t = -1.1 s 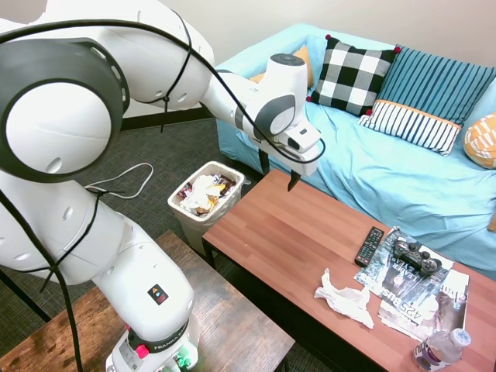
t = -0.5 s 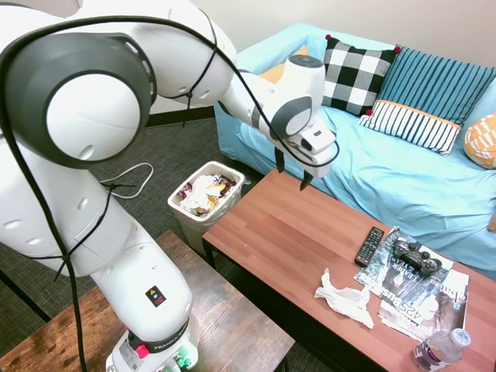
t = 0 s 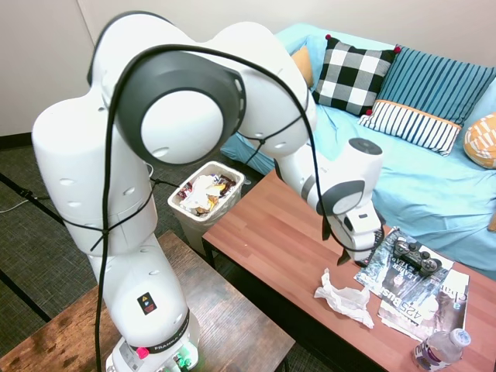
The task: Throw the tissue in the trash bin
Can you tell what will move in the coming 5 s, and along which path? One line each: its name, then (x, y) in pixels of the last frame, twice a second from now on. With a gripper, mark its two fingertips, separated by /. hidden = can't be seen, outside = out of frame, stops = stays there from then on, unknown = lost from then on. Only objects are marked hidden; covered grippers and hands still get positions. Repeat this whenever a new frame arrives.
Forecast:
crumpled white tissue: (345, 300) (345, 300) (345, 300) (345, 300) (343, 297) (343, 295) (343, 278) (329, 226) (273, 189) (221, 156) (215, 164)
robot gripper: (325, 239)/(339, 264) (324, 270)/(334, 296) (331, 282)/(340, 309) (333, 285)/(340, 311) (333, 284)/(336, 304) (335, 291)/(337, 296) (338, 271)/(340, 275) (324, 220)/(327, 224) (268, 187)/(271, 190) (216, 158)/(219, 160) (209, 163)/(215, 166)

